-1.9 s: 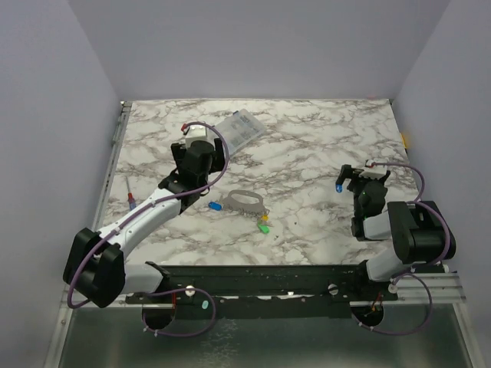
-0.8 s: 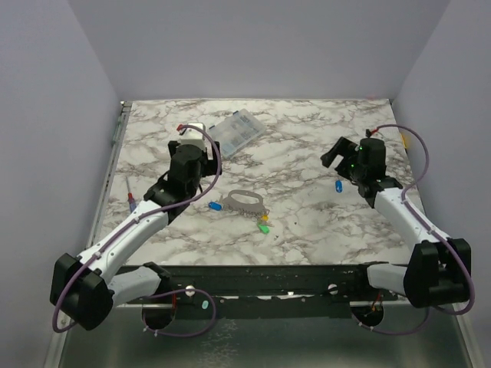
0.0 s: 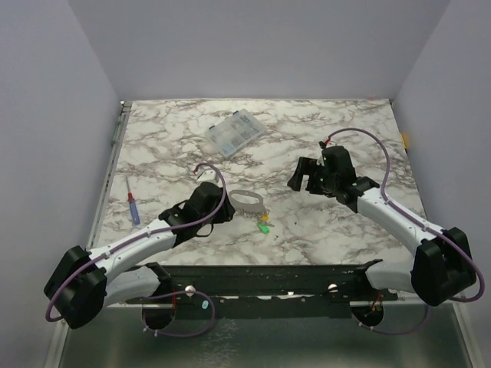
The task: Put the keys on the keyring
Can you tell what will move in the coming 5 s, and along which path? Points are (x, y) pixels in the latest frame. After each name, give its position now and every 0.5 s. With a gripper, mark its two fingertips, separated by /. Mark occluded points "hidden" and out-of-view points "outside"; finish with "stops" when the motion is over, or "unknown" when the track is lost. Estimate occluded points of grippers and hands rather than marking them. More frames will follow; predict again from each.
robot's left gripper: (225, 209)/(234, 208) (229, 210)/(237, 208) (230, 201)/(237, 202) (228, 206)/(234, 207) (229, 207)/(235, 209) (231, 207)/(238, 209) (234, 206)/(237, 207) (235, 204)/(238, 205) (234, 204)/(238, 205) (235, 206)/(238, 208) (239, 206)/(240, 206)
robot's right gripper: (289, 183)/(310, 186) (286, 190)/(307, 192) (286, 192)/(307, 193) (287, 192)/(307, 193) (286, 193)/(306, 194) (286, 194)/(306, 195) stops

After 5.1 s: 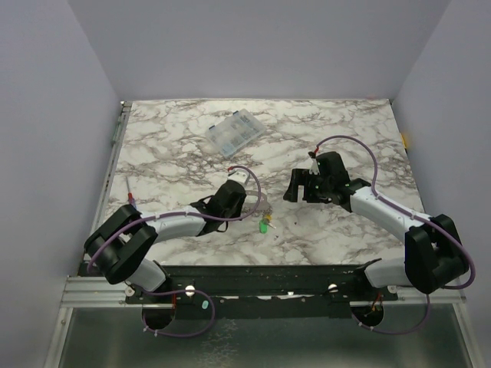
large metal keyring plate: (249, 202) (250, 196) (251, 191) (254, 203) (257, 210) (258, 213) (258, 215) (254, 213) (257, 207) (262, 211) (261, 216)
key with blue tag: hidden hidden (239, 199) (241, 210) (243, 216) (246, 216) (246, 214) hidden (256, 197) (258, 204) hidden
key with green tag: (263, 227) hidden hidden (275, 225) (276, 233) (274, 237) (272, 236) (263, 236) (259, 235) (260, 234) (250, 246)
key with yellow tag: (268, 218) hidden hidden hidden hidden hidden hidden hidden (258, 237) hidden (248, 248)
robot's left gripper: (240, 206)/(240, 206) (242, 198)/(242, 198) (250, 182)/(250, 182) (254, 194)/(254, 194) (257, 203)/(257, 203) (257, 204)/(257, 204) (257, 203)/(257, 203) (251, 190)/(261, 214) (244, 193)/(251, 209) (259, 201)/(262, 209) (262, 198)/(266, 209)
robot's right gripper: (285, 197)/(305, 198) (281, 189)/(298, 187) (277, 196)/(284, 181) (267, 211)/(268, 192) (257, 212)/(257, 201) (255, 209)/(255, 203) (254, 207)/(254, 207) (256, 208)/(256, 208) (263, 199)/(263, 199) (266, 202)/(266, 202) (266, 209)/(266, 209)

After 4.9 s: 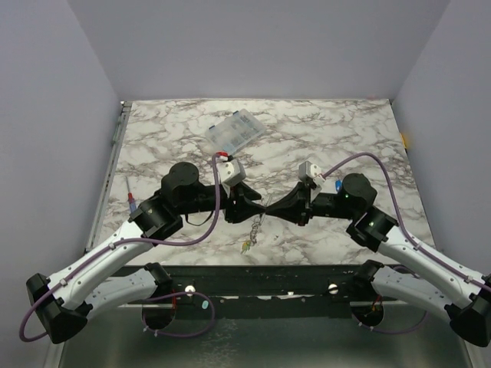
large metal keyring plate: (260, 216) (263, 215) (263, 215) (264, 209) (264, 205) (261, 206) (259, 207) (259, 206) (258, 207) (257, 209) (259, 217)
key with green tag: (246, 245) (267, 249) (269, 251) (276, 239) (263, 239) (265, 239) (254, 240) (257, 243) (258, 243) (257, 244) (261, 254)
key with yellow tag: (244, 248) (264, 249) hidden hidden hidden (263, 238) hidden hidden hidden hidden hidden
robot's left gripper: (262, 196)/(266, 208) (258, 195)/(264, 216) (251, 200)/(253, 208) (258, 206)/(260, 217) (249, 196)/(257, 219) (254, 201)/(259, 214) (259, 198)/(264, 211) (256, 193)/(261, 203) (255, 193)/(258, 198) (254, 194)/(257, 199) (251, 193)/(253, 199)
robot's right gripper: (266, 210)/(266, 210) (267, 206)/(267, 206) (269, 209)/(269, 209) (265, 202)/(265, 202) (265, 199)/(265, 199) (264, 198)/(264, 198) (262, 199)/(262, 199) (262, 199)/(262, 199) (261, 199)/(261, 199) (260, 202)/(260, 202) (262, 211)/(262, 211)

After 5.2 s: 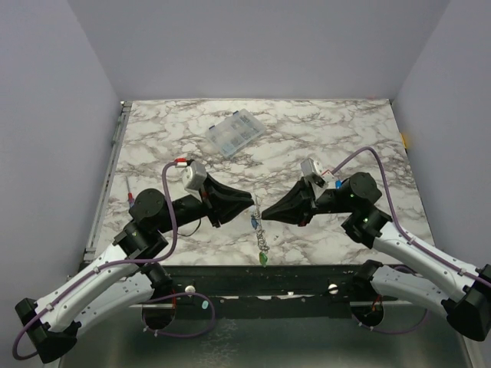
large metal keyring plate: (259, 222) (250, 209) (249, 209) (253, 211) (254, 207) (255, 200) (256, 193) (260, 190) (264, 188) (260, 205) (257, 225)
key with blue tag: (254, 222) (242, 203) hidden hidden hidden hidden hidden (248, 179) (252, 183) (252, 200) hidden
key with green tag: (263, 258) (258, 244) (244, 233) (244, 235) (245, 236) hidden hidden hidden (252, 217) (239, 230) (237, 242)
robot's left gripper: (251, 194)/(253, 199) (236, 192)/(240, 199) (246, 200)/(251, 204) (244, 204)/(249, 208) (239, 201)/(251, 212) (237, 199)/(250, 211) (242, 197)/(254, 209) (252, 198)/(252, 198) (257, 195)/(257, 195) (254, 209)/(255, 209) (251, 226)/(251, 226)
robot's right gripper: (262, 214)/(262, 214) (253, 201)/(253, 201) (251, 201)/(251, 201) (255, 209)/(255, 209) (256, 195)/(256, 195) (259, 185)/(259, 185) (258, 185)/(258, 185) (257, 185)/(257, 185) (260, 193)/(261, 191) (270, 207)/(275, 192) (262, 222)/(264, 206)

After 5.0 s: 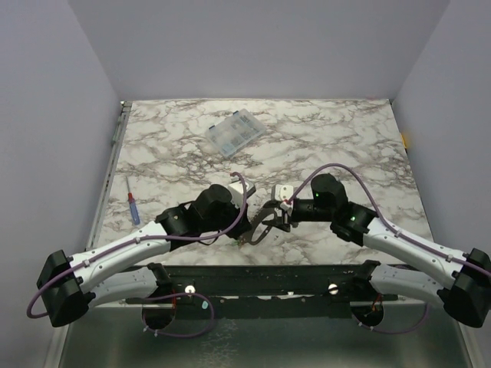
large metal keyring plate: (257, 226) (259, 232) (260, 232) (261, 234) (261, 236) (260, 236) (259, 235) (259, 232) (263, 239) (281, 252) (281, 252)
key with blue tag: hidden hidden (265, 232) hidden hidden hidden hidden hidden (273, 242) (291, 265) (288, 273)
key with green tag: (237, 243) (236, 248) (238, 250) hidden hidden hidden hidden hidden hidden (253, 261) (253, 262)
robot's left gripper: (251, 226)/(251, 226) (252, 232)/(252, 232) (253, 233)/(253, 233) (254, 236)/(254, 236) (254, 235)/(254, 235) (254, 235)/(254, 236) (253, 234)/(254, 234) (250, 225)/(251, 227) (243, 212)/(251, 223) (239, 207)/(251, 216) (253, 235)/(261, 241)
robot's right gripper: (262, 222)/(263, 207) (255, 220)/(256, 211) (259, 190)/(263, 183) (259, 214)/(260, 206) (259, 233)/(258, 224) (255, 231)/(254, 223) (254, 224)/(254, 224) (253, 215)/(253, 215) (256, 216)/(256, 216) (260, 208)/(264, 200) (279, 216)/(297, 214)

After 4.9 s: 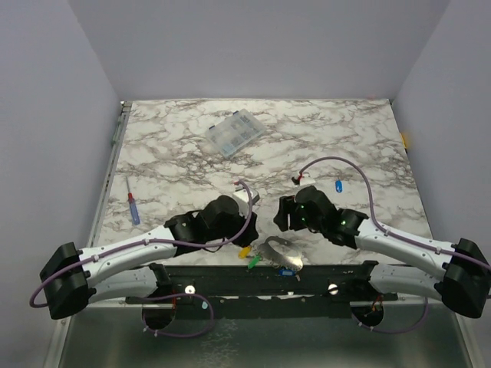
large metal keyring plate: (281, 252) (281, 252) (281, 252) (281, 252) (281, 252) (281, 252) (282, 252) (283, 252) (281, 232) (274, 231) (272, 233)
key with blue tag: (288, 273) (288, 273) (288, 273) (288, 273) (288, 273) (288, 273) (288, 274) (291, 274) (287, 252) (278, 256) (276, 260)
robot's left gripper: (249, 228)/(258, 235) (261, 254)/(268, 259) (269, 259)/(274, 262) (270, 258)/(278, 262) (272, 259)/(279, 262) (272, 258)/(279, 262) (275, 258)/(276, 258) (277, 253)/(277, 253) (272, 232)/(272, 232) (262, 227)/(262, 228) (260, 229)/(260, 230)
robot's right gripper: (275, 218)/(291, 215) (283, 210)/(301, 210) (287, 215)/(303, 215) (287, 215)/(303, 216) (288, 216)/(303, 216) (288, 216)/(303, 216) (288, 216)/(303, 216) (288, 214)/(302, 214) (284, 206)/(295, 198) (268, 230)/(270, 217) (264, 234)/(263, 222)

